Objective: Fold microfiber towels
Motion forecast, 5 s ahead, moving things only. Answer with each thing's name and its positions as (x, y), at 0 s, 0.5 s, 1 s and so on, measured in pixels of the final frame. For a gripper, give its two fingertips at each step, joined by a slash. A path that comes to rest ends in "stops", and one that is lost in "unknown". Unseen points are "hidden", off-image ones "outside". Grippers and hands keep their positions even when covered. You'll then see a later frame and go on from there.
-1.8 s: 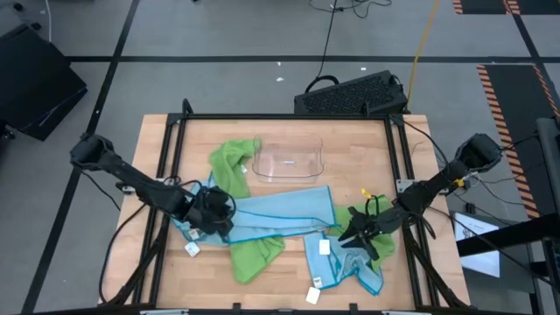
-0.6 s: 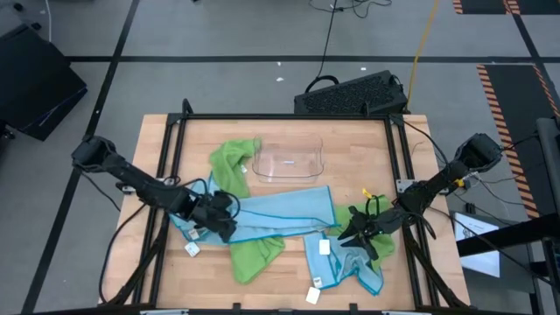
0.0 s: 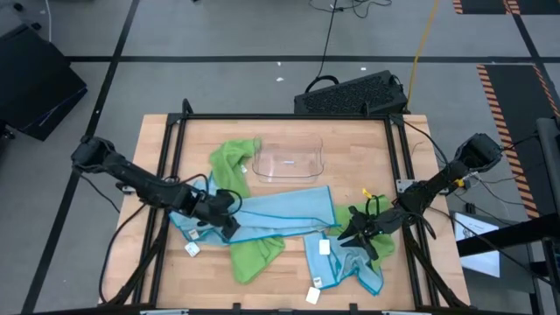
robot's left gripper: (232, 217)/(240, 227) (232, 232)/(236, 241) (234, 237)/(235, 248) (244, 244)/(243, 256) (241, 239)/(240, 250) (238, 244)/(238, 244) (232, 246)/(231, 246) (232, 242)/(230, 253) (234, 237)/(231, 247) (231, 238)/(229, 243) (231, 242)/(231, 242)

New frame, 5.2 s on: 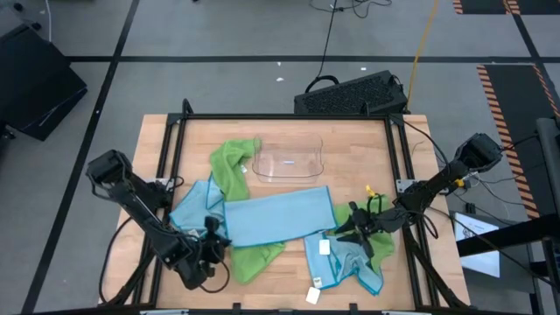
light blue microfiber towel: (279, 217) (282, 219) (287, 219) (289, 219) (289, 219) (290, 219) (292, 219) stops
robot's left gripper: (231, 241)/(231, 242) (246, 243)/(246, 243) (256, 244)/(256, 245) (258, 242)/(258, 243) (260, 240)/(260, 241) (261, 238)/(261, 240) (253, 238)/(253, 251) (257, 239)/(259, 257) (277, 237)/(281, 254) (280, 230)/(288, 245) (280, 236)/(283, 242)
robot's right gripper: (335, 239)/(334, 233) (312, 244)/(312, 234) (273, 258)/(274, 243) (261, 246)/(264, 232) (259, 244)/(261, 231) (258, 233)/(259, 231) (267, 233)/(267, 233) (281, 223)/(281, 223) (284, 220)/(285, 220) stops

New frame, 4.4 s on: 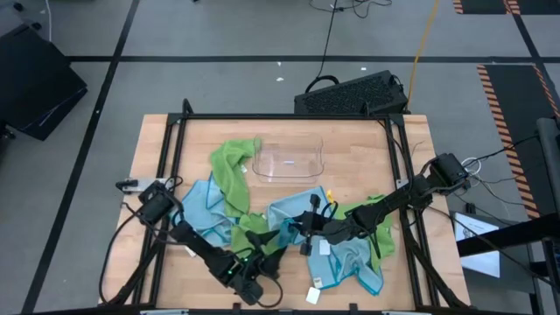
light blue microfiber towel: (298, 217) (296, 217) (293, 217) (291, 213) (287, 191) (289, 187) (292, 181) (292, 180) (290, 152) (292, 180) (295, 208)
robot's left gripper: (280, 231)/(287, 246) (281, 235)/(285, 244) (278, 243)/(278, 243) (257, 205)/(257, 205) (263, 178)/(263, 178) (262, 181)/(262, 181) (267, 168)/(267, 168) (257, 164)/(257, 164) (256, 142)/(256, 143) (262, 202)/(262, 203) (268, 243)/(268, 243)
robot's right gripper: (284, 220)/(284, 220) (284, 220)/(284, 220) (284, 225)/(284, 225) (286, 204)/(286, 204) (296, 181)/(296, 181) (299, 176)/(299, 176) (304, 169)/(304, 169) (305, 152)/(305, 152) (307, 138)/(306, 138) (307, 187)/(307, 187) (311, 221)/(311, 221)

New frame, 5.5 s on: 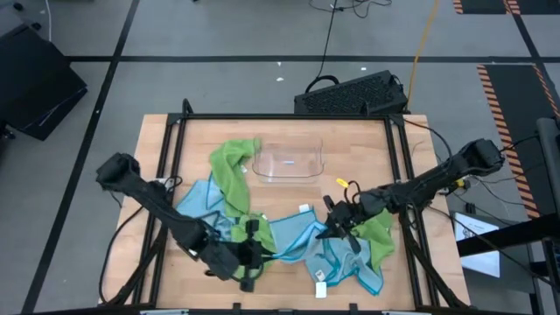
robot's left gripper: (275, 262)/(275, 262) (281, 275)/(281, 275) (282, 279)/(282, 280) (274, 280)/(274, 280) (279, 261)/(279, 261) (277, 241)/(277, 241) (276, 233)/(276, 234) (275, 224)/(279, 233) (276, 228)/(277, 239) (276, 218)/(278, 228) (258, 205)/(261, 216)
robot's right gripper: (316, 236)/(316, 236) (315, 242)/(315, 242) (315, 247)/(314, 246) (314, 251)/(314, 251) (307, 238)/(307, 238) (305, 235)/(305, 235) (304, 233)/(304, 231) (300, 227)/(302, 217) (305, 221)/(306, 210) (301, 219)/(301, 215) (289, 224)/(288, 215)

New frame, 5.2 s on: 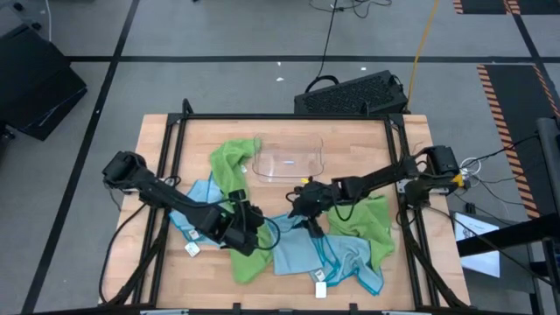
robot's left gripper: (258, 207)/(260, 218) (258, 207)/(260, 218) (271, 217)/(272, 228) (272, 217)/(273, 227) (272, 220)/(274, 230) (264, 220)/(266, 230) (273, 236)/(273, 248) (282, 262)/(280, 274) (281, 263)/(278, 279) (282, 263)/(282, 269) (284, 259)/(284, 260)
robot's right gripper: (291, 228)/(288, 219) (292, 228)/(290, 224) (295, 215)/(295, 214) (295, 209)/(295, 206) (297, 222)/(296, 216) (304, 225)/(304, 221) (309, 231)/(308, 226) (313, 242)/(312, 236) (320, 253)/(318, 247) (320, 260)/(319, 252) (308, 268)/(307, 260)

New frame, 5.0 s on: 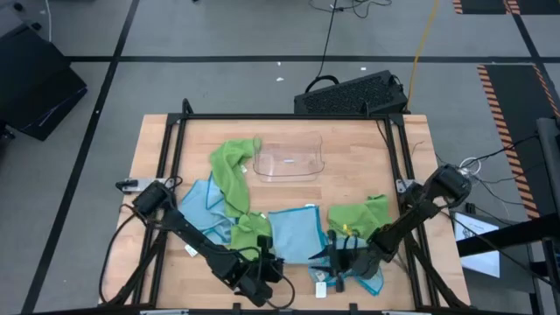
light blue microfiber towel: (296, 235) (292, 238) (291, 239) (290, 242) (288, 239) (288, 241) (288, 242) (287, 244) (288, 248) (288, 251) (288, 245)
robot's left gripper: (284, 259)/(284, 260) (284, 262)/(284, 262) (283, 262)/(283, 262) (288, 264)/(289, 277) (291, 269)/(293, 287) (285, 256)/(289, 273) (282, 262)/(282, 263) (281, 265)/(281, 266) (280, 267)/(281, 268) (276, 273)/(276, 275) (273, 240)/(273, 240)
robot's right gripper: (308, 268)/(307, 260) (297, 267)/(298, 255) (303, 258)/(303, 255) (300, 256)/(300, 255) (297, 251)/(297, 251) (293, 253)/(293, 252) (294, 257)/(294, 257) (307, 266)/(307, 257) (304, 270)/(304, 270) (304, 277)/(303, 277) (298, 251)/(298, 250)

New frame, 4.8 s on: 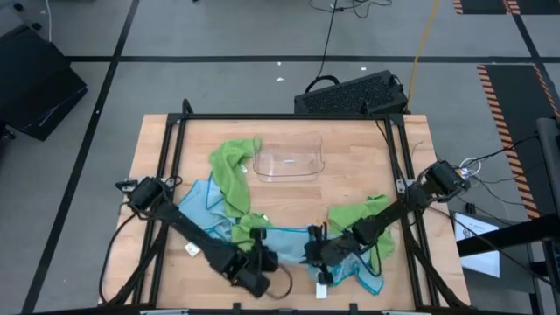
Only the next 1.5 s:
robot's left gripper: (273, 250)/(273, 251) (275, 229)/(275, 231) (277, 222)/(277, 226) (275, 208)/(277, 219)
robot's right gripper: (300, 262)/(300, 261) (298, 244)/(298, 243) (296, 239)/(297, 232) (299, 231)/(302, 219)

